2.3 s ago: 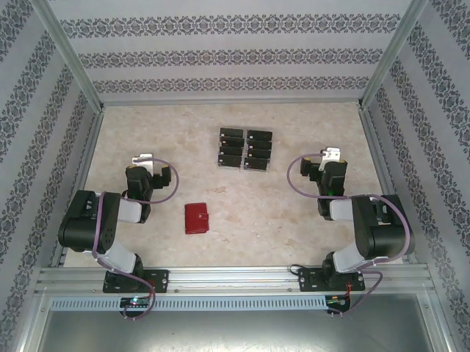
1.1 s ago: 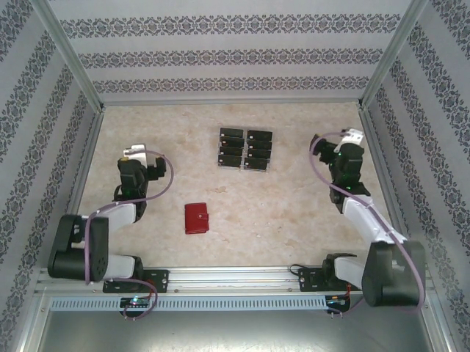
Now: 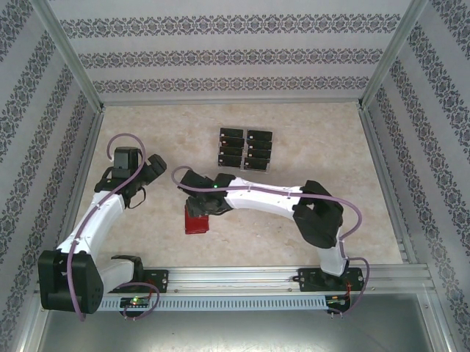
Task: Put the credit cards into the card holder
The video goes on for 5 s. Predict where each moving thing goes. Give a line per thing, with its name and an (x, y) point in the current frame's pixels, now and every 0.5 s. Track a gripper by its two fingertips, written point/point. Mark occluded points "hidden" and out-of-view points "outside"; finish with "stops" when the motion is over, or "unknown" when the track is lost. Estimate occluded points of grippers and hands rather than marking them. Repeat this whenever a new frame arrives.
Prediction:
red card holder: (196, 219) (196, 219) (196, 219) (197, 218) (202, 216) (211, 213) (216, 211) (220, 209) (224, 208) stops
robot's left gripper: (139, 180)/(159, 164) (140, 180)/(160, 165) (141, 180)/(161, 164) (142, 180)/(161, 164) (142, 180)/(161, 164) (155, 189)/(175, 174) (183, 204)/(206, 197) (183, 210)/(207, 204) (183, 210)/(207, 204) (193, 206)/(216, 198) (196, 202)/(221, 201)
robot's right gripper: (195, 209)/(210, 206) (198, 215)/(209, 211) (197, 216)/(207, 213) (196, 216)/(206, 213) (202, 215)/(203, 215) (222, 206)/(222, 206) (223, 206)/(224, 205) (223, 205)/(223, 205) (232, 204)/(233, 204) (233, 204)/(233, 204) (242, 204)/(242, 204)

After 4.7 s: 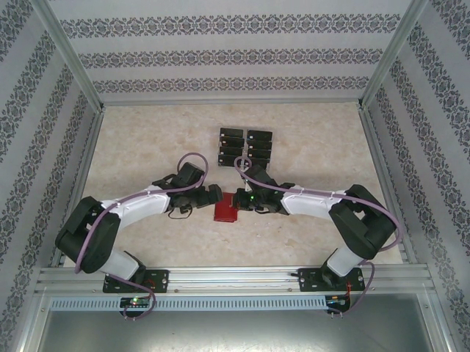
robot's left gripper: (196, 204)/(218, 197) (194, 204)/(219, 206) (193, 205)/(218, 207) (191, 205)/(217, 206) (183, 199)/(209, 198) (175, 200)/(201, 197) (178, 203)/(204, 200) (184, 198)/(210, 197) (202, 197)/(228, 200) (215, 195)/(240, 200) (213, 197)/(238, 203)
robot's right gripper: (234, 202)/(234, 202) (248, 207)/(249, 207) (253, 210)/(260, 211) (256, 203)/(266, 206) (220, 200)/(231, 201) (234, 205)/(244, 207) (238, 200)/(248, 203) (247, 207)/(256, 209) (253, 211)/(257, 212) stops

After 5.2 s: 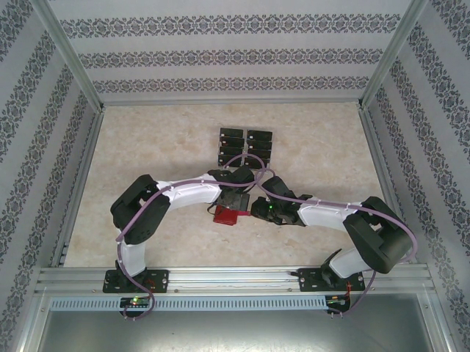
robot's left gripper: (215, 198)/(239, 203) (213, 198)/(238, 204) (209, 192)/(234, 197) (197, 193)/(223, 197) (196, 194)/(222, 198) (196, 194)/(222, 198) (208, 196)/(233, 200) (214, 197)/(238, 201) (213, 198)/(238, 202) (204, 193)/(230, 196) (184, 204)/(210, 206)
robot's right gripper: (253, 211)/(257, 212) (253, 211)/(258, 212) (254, 210)/(258, 212) (253, 205)/(258, 207) (241, 203)/(249, 205) (244, 206)/(248, 207) (248, 211)/(248, 211) stops

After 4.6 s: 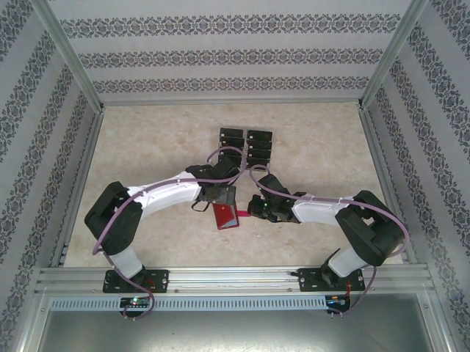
robot's left gripper: (201, 193)/(227, 196) (181, 208)/(207, 208) (173, 223)/(199, 221) (183, 209)/(209, 208) (187, 196)/(212, 196) (191, 196)/(217, 196) (188, 199)/(214, 199) (180, 210)/(206, 209) (180, 212)/(206, 210) (173, 216)/(198, 211) (162, 215)/(188, 206)
robot's right gripper: (250, 209)/(251, 209) (250, 209)/(250, 210) (251, 204)/(251, 204) (255, 203)/(256, 203) (258, 202)/(265, 205) (238, 190)/(248, 192) (234, 199)/(243, 202) (232, 201)/(241, 204) (221, 201)/(229, 203) (212, 200)/(220, 203) (199, 209)/(207, 210)

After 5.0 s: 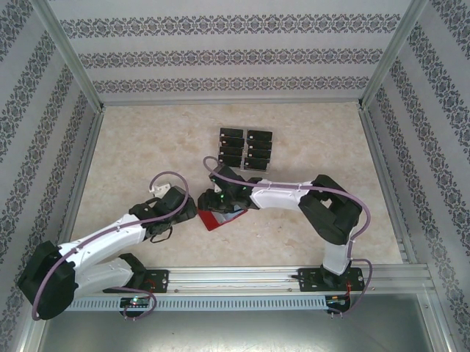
red card holder: (222, 210) (223, 210) (223, 209) (223, 209) (222, 210) (218, 210) (211, 209) stops
robot's left gripper: (163, 214)/(189, 206) (161, 216)/(186, 208) (166, 211)/(192, 204) (167, 211)/(192, 204) (168, 211)/(194, 204) (163, 213)/(188, 205) (156, 214)/(179, 202) (153, 215)/(175, 201) (153, 214)/(175, 201) (164, 210)/(188, 201) (171, 203)/(196, 198)
robot's right gripper: (200, 207)/(209, 208) (200, 199)/(209, 200) (229, 196)/(239, 197) (226, 207)/(236, 207) (217, 211)/(227, 211) (208, 214)/(218, 215) (198, 212)/(208, 212) (185, 205)/(195, 205) (182, 197)/(192, 198) (193, 180)/(203, 181) (214, 215)/(221, 215)

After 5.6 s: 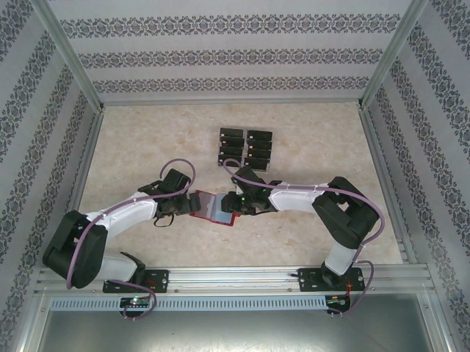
black credit card: (256, 164) (256, 164) (256, 164) (256, 164) (256, 164) (257, 162) (257, 161) (255, 162) (252, 160) (251, 156) (250, 151)
robot's right gripper: (224, 208)/(231, 209) (225, 200)/(233, 201) (258, 147)/(268, 150) (254, 159)/(263, 156) (253, 164)/(260, 157) (252, 160)/(259, 152) (254, 161)/(258, 156) (256, 159)/(257, 157) (257, 158)/(257, 158) (255, 154)/(256, 154) (247, 148)/(247, 147)

